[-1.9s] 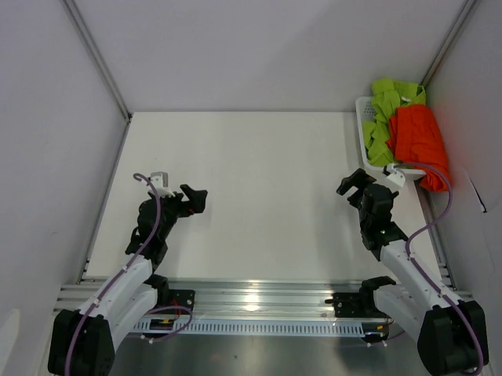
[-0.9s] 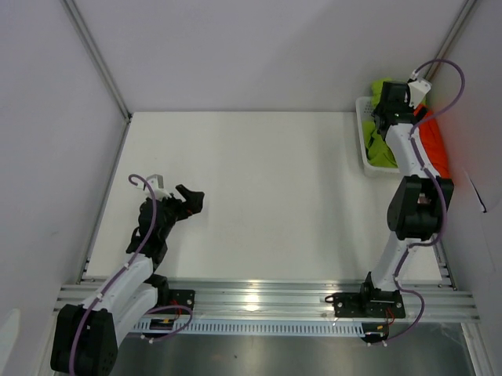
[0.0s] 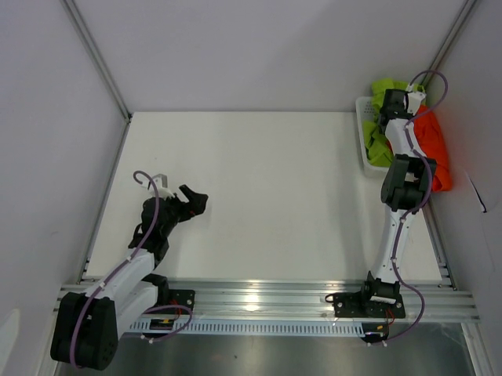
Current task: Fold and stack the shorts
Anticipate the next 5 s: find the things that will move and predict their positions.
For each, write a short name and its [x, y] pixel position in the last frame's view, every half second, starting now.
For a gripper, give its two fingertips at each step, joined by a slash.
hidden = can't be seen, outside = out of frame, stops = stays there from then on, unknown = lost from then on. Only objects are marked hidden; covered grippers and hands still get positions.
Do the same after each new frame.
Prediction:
robot's left gripper: [186, 203]/[205, 195] [188, 202]/[208, 195] [189, 200]/[209, 194] [194, 200]/[215, 196] [195, 200]/[216, 197] [196, 198]/[217, 196] stops
robot's right gripper: [404, 135]/[405, 135] [402, 121]/[402, 121] [396, 97]/[408, 103] [384, 113]/[404, 117] [396, 117]/[411, 121] [407, 119]/[410, 120] [413, 117]/[413, 117] [405, 102]/[411, 105] [393, 112]/[409, 121] [374, 130]/[389, 138] [382, 132]/[382, 132]

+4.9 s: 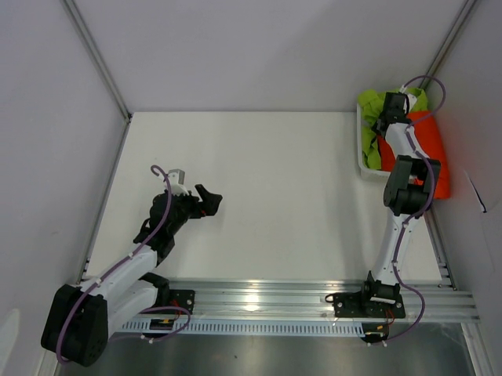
orange shorts: [413, 153] [411, 151] [408, 126] [332, 129] [287, 162] [286, 166] [291, 169] [296, 175] stops
robot's left gripper: [199, 198]/[220, 196] [199, 197]/[220, 195] [201, 197]/[222, 196] [197, 193]/[218, 192] [208, 187]/[225, 196] [220, 188]/[235, 203] [217, 189]/[234, 206] [223, 190]/[238, 211] [243, 202]/[252, 229] [248, 203]/[256, 223] [250, 205]/[250, 205]
robot's right gripper: [382, 132]/[382, 132] [395, 118]/[395, 118] [422, 54]/[422, 54] [337, 60]/[337, 60] [289, 91]/[289, 91] [285, 97]/[285, 97] [296, 112]/[296, 112] [299, 124]/[299, 124] stops

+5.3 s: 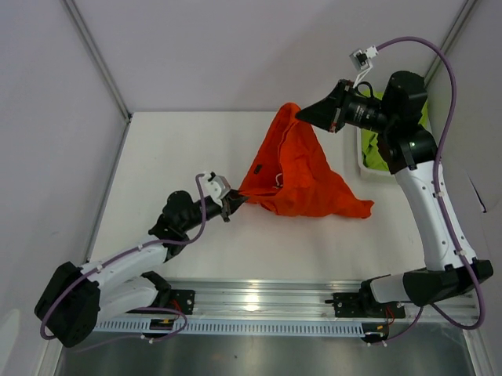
orange shorts: [300, 172] [271, 140] [263, 160] [298, 206] [285, 186] [279, 176] [279, 176] [279, 176] [279, 177] [279, 183] [279, 189]
robot's left gripper: [250, 194]/[250, 194] [223, 142]/[223, 142] [183, 152]/[183, 152] [208, 148]/[208, 148] [212, 133]/[225, 134] [188, 146]/[213, 143] [186, 164]/[207, 156] [180, 161]/[200, 151] [175, 161]/[194, 149] [182, 166]/[200, 153] [195, 174]/[212, 161]
robot's right gripper: [297, 114]/[297, 114] [332, 52]/[332, 52] [380, 97]/[380, 97] [331, 117]/[331, 117] [292, 94]/[305, 104] [286, 131]/[301, 134] [234, 222]/[247, 214] [219, 242]/[231, 234] [223, 237]/[223, 237] [233, 261]/[233, 261] [237, 270]/[237, 270]

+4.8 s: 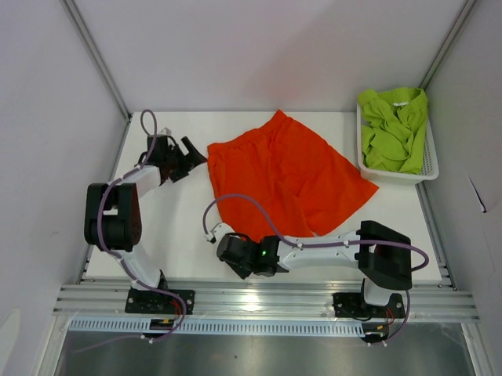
orange shorts: [279, 187] [278, 192] [278, 194] [275, 197] [257, 201] [239, 202] [231, 198] [235, 192] [242, 181] [241, 179] [231, 181]
robot's left gripper: [189, 173]/[206, 160] [201, 165]/[218, 153] [203, 164]/[217, 155] [210, 162]/[210, 162] [180, 166]/[180, 166] [157, 179]/[157, 179] [148, 166]/[148, 166] [151, 151]/[151, 151] [157, 142]/[157, 142] [163, 133]/[163, 133] [152, 147]/[152, 147]
robot's right gripper: [238, 267]/[238, 267] [234, 277]/[234, 277] [232, 280]/[232, 280] [231, 283]/[231, 283] [215, 295]/[215, 295] [216, 304]/[216, 304] [239, 250]/[239, 250] [278, 195]/[278, 195] [297, 152]/[297, 152] [291, 152]/[291, 152] [239, 196]/[239, 196]

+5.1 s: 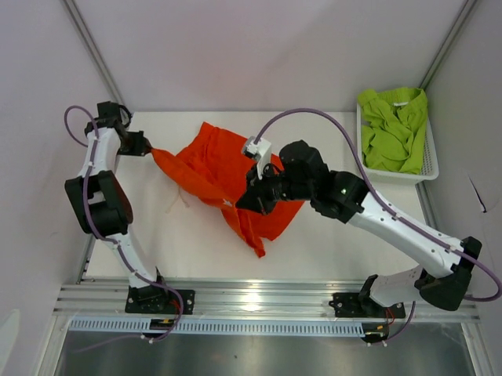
robot's left gripper: [151, 151]/[151, 151] [149, 153]/[149, 153] [152, 119]/[152, 119] [159, 124]/[159, 124] [172, 115]/[172, 112] [185, 117]/[187, 95] [161, 114]/[170, 91] [169, 141]/[184, 121] [166, 165]/[181, 145] [163, 168]/[177, 147] [156, 170]/[169, 149]
robot's right gripper: [237, 203]/[237, 203] [253, 203]/[253, 203] [281, 170]/[281, 170] [284, 163]/[284, 163] [292, 163]/[292, 163] [297, 177]/[313, 183] [295, 174]/[313, 181] [289, 175]/[301, 181] [297, 174]/[314, 180] [248, 188]/[266, 180] [226, 225]/[238, 210]

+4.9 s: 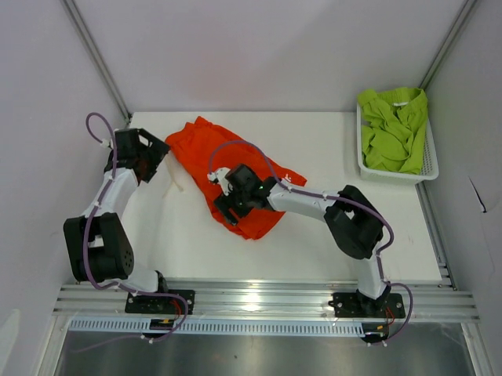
orange shorts: [235, 175] [237, 177] [248, 183] [260, 184] [265, 184] [267, 188] [282, 198] [288, 200] stops
robot's left gripper: [155, 170]/[168, 148] [156, 171]/[170, 150] [160, 177]/[173, 156] [175, 190]/[188, 170] [167, 186]/[180, 165] [167, 186]/[180, 166] [172, 191]/[184, 171] [189, 192]/[201, 176] [198, 197]/[208, 184] [206, 198]/[211, 190] [210, 193]/[210, 193]
robot's right gripper: [228, 220]/[241, 206] [232, 228]/[238, 219] [274, 235]/[275, 235] [277, 205]/[297, 198] [226, 191]/[242, 185] [229, 200]/[229, 199] [264, 227]/[265, 226] [213, 205]/[233, 191] [212, 223]/[232, 209] [213, 226]/[228, 215] [218, 218]/[225, 214]

